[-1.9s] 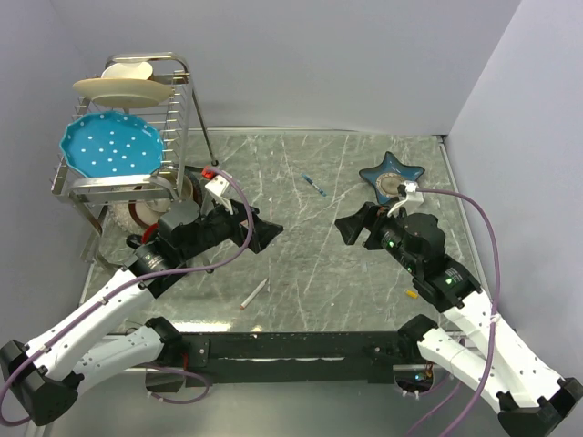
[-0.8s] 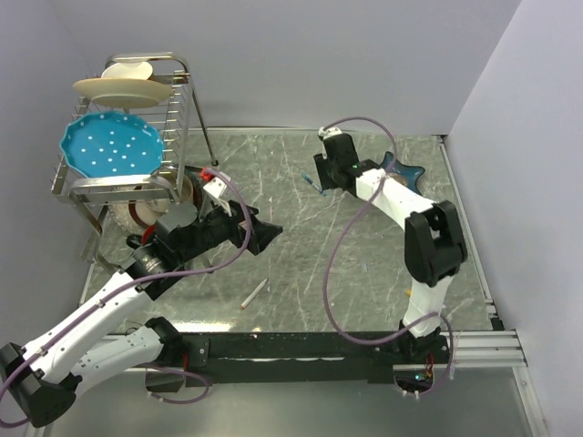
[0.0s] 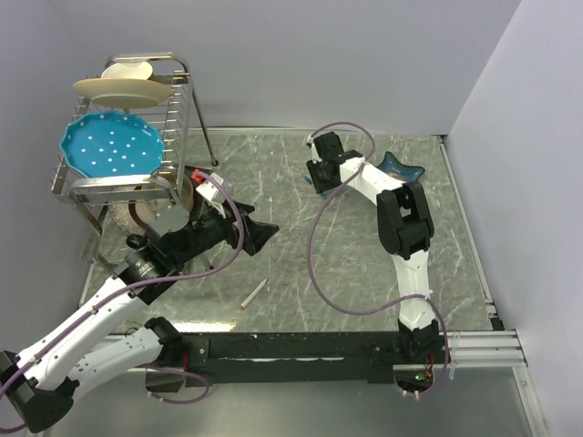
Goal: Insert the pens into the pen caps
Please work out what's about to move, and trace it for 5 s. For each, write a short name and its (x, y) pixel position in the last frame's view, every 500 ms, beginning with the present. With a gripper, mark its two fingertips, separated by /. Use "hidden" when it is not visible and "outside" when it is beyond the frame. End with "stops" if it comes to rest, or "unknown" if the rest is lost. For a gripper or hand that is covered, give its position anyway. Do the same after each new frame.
blue pen: (314, 185) (314, 185) (316, 184) (318, 195) (314, 204) (310, 211) (308, 214) (309, 215) (286, 213) (272, 225) (271, 226)
robot's left gripper: (254, 208)/(277, 226) (254, 208)/(278, 226) (251, 207)/(274, 227) (249, 206)/(272, 221) (273, 212)/(287, 217) (301, 215)/(311, 220) (309, 213)/(315, 216) (314, 217)/(314, 217) (291, 208)/(291, 208) (275, 223)/(275, 223) (276, 223)/(276, 223)
robot's right gripper: (319, 190)/(326, 187) (318, 193)/(325, 190) (322, 194)/(322, 194) (327, 204)/(327, 204) (315, 226)/(315, 226) (313, 232)/(313, 232) (309, 239)/(309, 239) (307, 240)/(311, 236) (333, 243)/(344, 247) (385, 246)/(385, 246) (374, 260)/(374, 260)

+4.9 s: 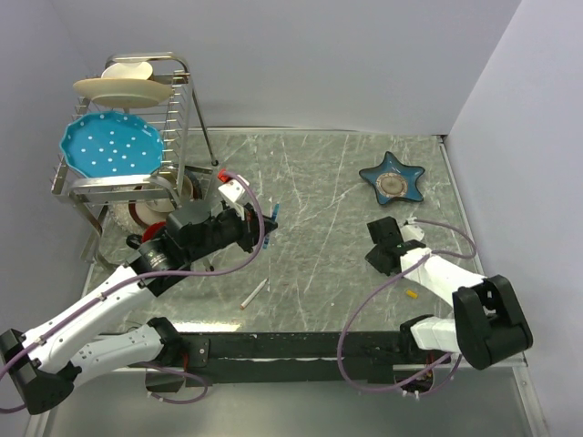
blue pen: (271, 226) (270, 225) (270, 225) (270, 225) (270, 225) (270, 225) (269, 224) (268, 224) (268, 226) (273, 238) (285, 261)
robot's left gripper: (276, 223)/(276, 223) (275, 222)/(275, 222) (274, 222)/(274, 222) (274, 221)/(274, 221) (274, 222)/(274, 222) (275, 222)/(275, 222) (273, 221)/(273, 221) (273, 221)/(273, 221) (272, 222)/(272, 222) (277, 233)/(277, 233) (289, 259)/(289, 259)
robot's right gripper: (375, 261)/(375, 261) (358, 259)/(358, 259) (349, 263)/(352, 265) (360, 258)/(368, 269) (359, 263)/(365, 275) (354, 261)/(359, 270) (357, 262)/(361, 270) (359, 266)/(361, 268) (356, 259)/(358, 261) (358, 259)/(361, 260) (353, 251)/(355, 252)

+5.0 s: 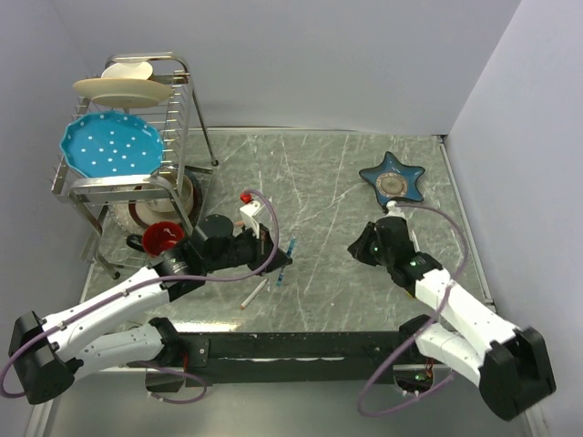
blue pen: (286, 261) (296, 264) (302, 266) (302, 267) (301, 270) (301, 271) (301, 272) (301, 273) (302, 273) (301, 238) (302, 230)
translucent blue pen cap: hidden hidden (331, 229) (315, 233) (313, 230) (310, 233) (310, 241) (311, 246) (312, 251) (304, 214) (305, 207)
robot's left gripper: (291, 259)/(291, 259) (301, 261)/(301, 261) (308, 263)/(308, 263) (307, 265)/(307, 265) (306, 268)/(306, 268) (306, 268)/(306, 268) (305, 268)/(305, 268) (307, 265)/(307, 265) (309, 266)/(309, 266) (305, 230)/(305, 230) (304, 225)/(304, 225)
robot's right gripper: (351, 248)/(353, 249) (342, 236)/(344, 236) (331, 230)/(331, 229) (314, 233)/(315, 233) (315, 229)/(316, 229) (311, 234)/(312, 233) (310, 242)/(311, 242) (310, 243)/(311, 243) (312, 248)/(314, 248) (297, 290)/(297, 290) (308, 278)/(315, 277)

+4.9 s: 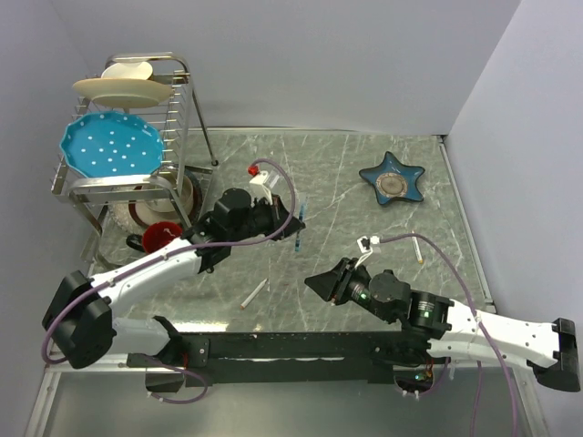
blue pen: (300, 229) (319, 240) (324, 245) (327, 249) stops
translucent blue pen cap: (302, 205) (322, 223) (327, 228) (331, 232) stops
white pen with orange tip: (254, 293) (254, 293) (254, 293) (254, 293) (254, 293) (254, 293) (259, 292) (281, 274) (302, 257) (309, 253) (310, 257)
robot's left gripper: (303, 225)/(303, 225) (324, 236)/(324, 236) (323, 244)/(324, 244) (316, 245)/(322, 245) (282, 252)/(291, 256) (250, 286)/(260, 293) (255, 294)/(255, 294) (286, 271)/(286, 271) (301, 263)/(301, 263) (312, 252)/(312, 252) (312, 259)/(312, 259)
robot's right gripper: (306, 279)/(311, 279) (325, 276)/(337, 275) (339, 276)/(351, 276) (342, 277)/(353, 277) (347, 276)/(357, 276) (353, 276)/(364, 276) (354, 276)/(364, 277) (347, 276)/(358, 276) (323, 277)/(334, 274) (306, 278)/(316, 273) (305, 272)/(312, 269)

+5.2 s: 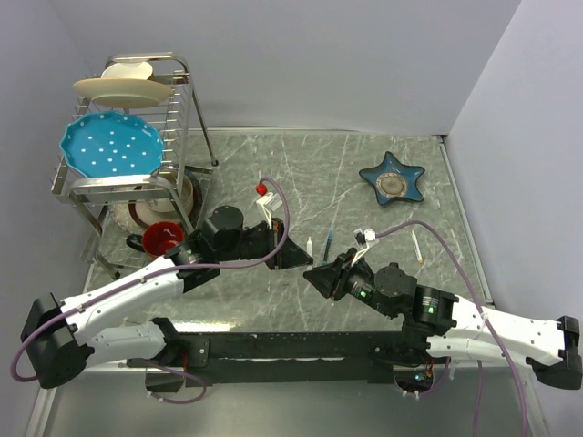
white pen with orange tip: (310, 259) (318, 257) (350, 256) (365, 258) (372, 257) (376, 256) (378, 254) (375, 255) (359, 262) (323, 270) (301, 273)
orange pen cap: hidden hidden hidden hidden (240, 223) (240, 223) (240, 223) hidden hidden (299, 232) (294, 233)
robot's left gripper: (312, 260)/(312, 260) (308, 255)/(317, 264) (283, 210)/(302, 228) (264, 211)/(275, 228) (243, 212)/(252, 225) (233, 216)/(240, 225) (238, 222)/(244, 229) (244, 232)/(244, 232) (260, 249)/(260, 249) (298, 230)/(298, 230) (295, 236)/(295, 236)
robot's right gripper: (305, 272)/(309, 269) (310, 270)/(310, 270) (341, 266)/(341, 266) (357, 270)/(358, 270) (364, 268)/(365, 268) (367, 266)/(368, 266) (369, 264)/(370, 264) (367, 265)/(368, 265) (355, 272)/(356, 272) (319, 283)/(320, 283) (298, 284)/(299, 284)

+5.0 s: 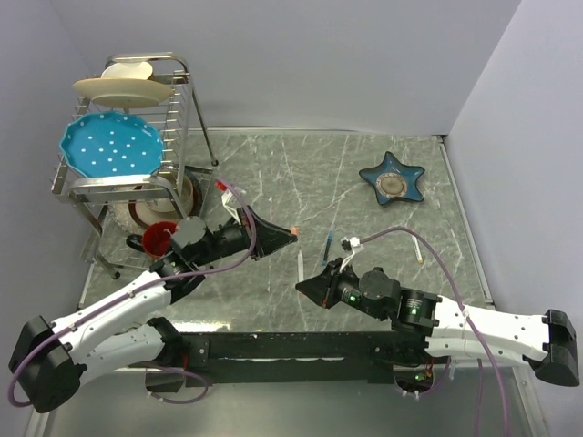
orange pen cap: (294, 233) (295, 232) (297, 236) (295, 243) (294, 249) (294, 248) (293, 252) (293, 252) (294, 247) (303, 249) (303, 249)
robot's left gripper: (295, 236)/(295, 236) (296, 234)/(296, 234) (298, 239)/(298, 239) (298, 246)/(298, 246) (295, 254)/(295, 255) (290, 247)/(294, 259) (296, 240)/(299, 246) (297, 248)/(297, 248) (296, 242)/(296, 242) (309, 246)/(309, 246) (310, 246)/(310, 246)

